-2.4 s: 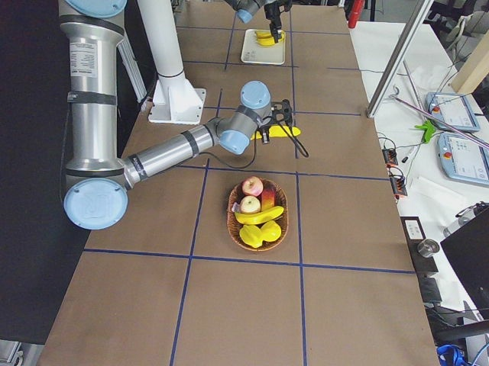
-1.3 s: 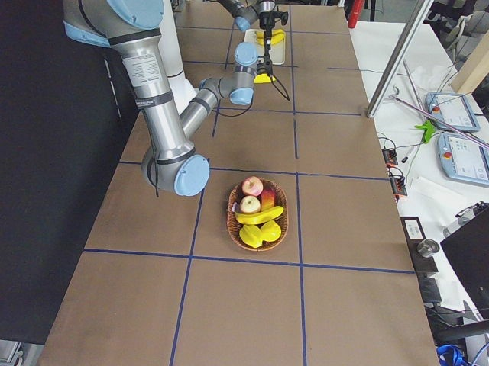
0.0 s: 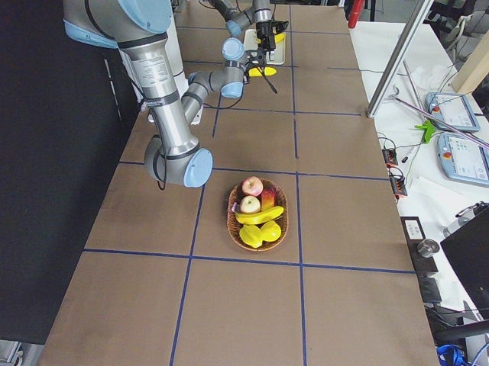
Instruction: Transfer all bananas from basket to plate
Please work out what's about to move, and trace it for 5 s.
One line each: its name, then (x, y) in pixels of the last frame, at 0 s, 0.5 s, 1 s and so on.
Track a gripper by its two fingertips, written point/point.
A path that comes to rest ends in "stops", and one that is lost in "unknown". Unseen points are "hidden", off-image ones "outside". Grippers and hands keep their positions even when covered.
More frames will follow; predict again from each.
yellow banana: (262, 72) (261, 71) (261, 70) (261, 69) (261, 68) (262, 68) (265, 62) (269, 52) (266, 48) (264, 45) (267, 43)
robot's left gripper: (264, 66)/(271, 62) (261, 69)/(269, 65) (257, 73)/(264, 70) (257, 74)/(262, 71) (259, 74)/(262, 72) (259, 74)/(262, 72) (261, 72)/(264, 71) (270, 60)/(273, 59) (272, 47)/(275, 47) stops
robot's right gripper: (247, 70)/(248, 77) (246, 70)/(247, 77) (246, 69)/(247, 76) (245, 68)/(246, 75) (245, 68)/(246, 75) (245, 62)/(248, 79) (251, 67)/(254, 86) (260, 89)/(263, 107) (264, 116)/(270, 133) (260, 138)/(268, 155) (260, 140)/(268, 157)

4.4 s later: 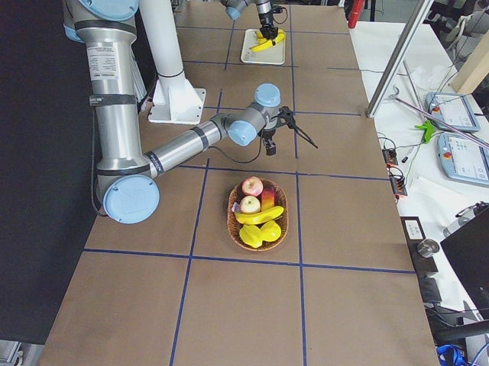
robot's left gripper: (270, 47)/(273, 47) (269, 45)/(272, 46) (273, 42)/(277, 42) (276, 41)/(280, 42) (274, 38)/(282, 40) (274, 34)/(283, 34) (269, 41)/(277, 42) (267, 44)/(275, 45) stops
robot's right gripper: (261, 135)/(269, 152) (260, 140)/(268, 157) (260, 139)/(268, 157) (260, 139)/(268, 156) (260, 139)/(268, 156) (256, 149)/(263, 167) (250, 174)/(260, 191) (257, 189)/(268, 204) (259, 204)/(274, 216) (264, 209)/(279, 220) (265, 209)/(278, 220)

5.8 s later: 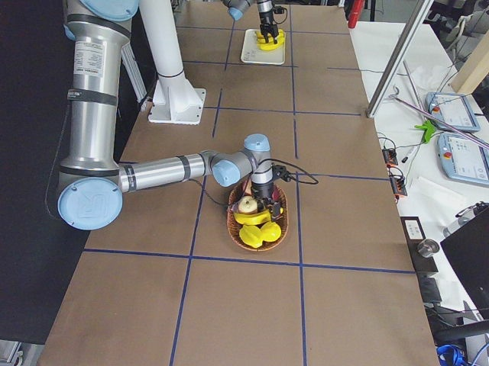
yellow banana: (258, 217) (257, 218) (256, 218) (255, 216) (253, 206) (253, 189) (257, 165) (263, 148) (268, 130) (269, 106) (268, 88)
robot's left gripper: (267, 45)/(274, 46) (267, 45)/(274, 46) (267, 45)/(274, 46) (267, 45)/(274, 46) (267, 45)/(274, 46) (267, 45)/(275, 46) (269, 45)/(276, 46) (273, 48)/(280, 47) (279, 49)/(285, 46) (280, 52)/(286, 48) (277, 59)/(281, 54)
robot's right gripper: (261, 210)/(273, 220) (260, 213)/(271, 223) (261, 213)/(271, 222) (263, 211)/(268, 215) (263, 208)/(267, 212) (261, 185)/(265, 188) (264, 159)/(268, 163) (266, 140)/(269, 145) (273, 126)/(275, 131) (273, 105)/(275, 111) (266, 82)/(267, 87)

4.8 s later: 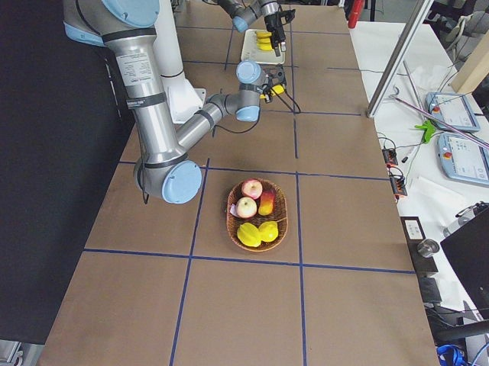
yellow banana: (270, 91) (266, 83) (262, 75) (260, 71) (260, 71) (260, 71) (260, 71) (261, 70) (262, 67) (269, 52) (271, 50)
robot's left gripper: (278, 57)/(283, 52) (276, 61)/(280, 55) (272, 66)/(276, 61) (267, 71)/(271, 66) (264, 73)/(268, 69) (263, 75)/(266, 72) (264, 75)/(266, 73) (265, 75)/(266, 73) (269, 70)/(271, 68) (281, 55)/(284, 54) (288, 43)/(292, 40)
robot's right gripper: (270, 90)/(272, 95) (259, 74)/(261, 80) (256, 70)/(258, 75) (257, 68)/(258, 74) (257, 68)/(258, 74) (257, 68)/(258, 74) (257, 68)/(258, 74) (256, 63)/(260, 78) (258, 68)/(262, 86) (270, 90)/(273, 109) (273, 119)/(277, 138)

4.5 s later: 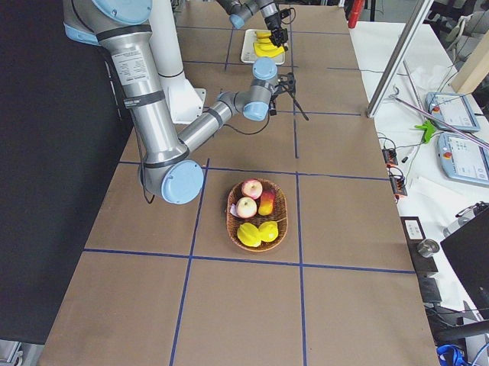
robot's left gripper: (281, 54)/(285, 53) (288, 42)/(292, 40) (286, 43)/(288, 40) (287, 44)/(289, 41) (283, 48)/(286, 46) (280, 49)/(283, 46) (274, 40)/(279, 36) (275, 30)/(278, 27) (278, 25)/(276, 27) (280, 18)/(276, 24) (283, 7)/(277, 15)
robot's right gripper: (271, 92)/(273, 110) (273, 120)/(277, 139) (272, 126)/(277, 144) (272, 126)/(277, 144) (272, 125)/(276, 144) (272, 125)/(276, 143) (272, 125)/(276, 144) (273, 130)/(278, 149) (275, 148)/(283, 167) (276, 161)/(286, 180) (277, 172)/(289, 190)

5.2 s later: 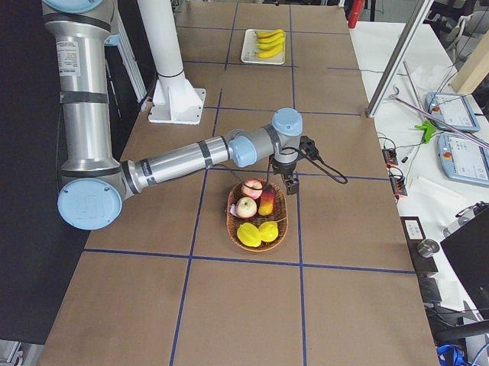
robot's left gripper: outside/(277, 8) outside outside outside outside stops
robot's right gripper: (277, 174)/(289, 193) (275, 182)/(289, 201) (271, 197)/(282, 219) (258, 217)/(263, 243) (250, 224)/(253, 250) stops

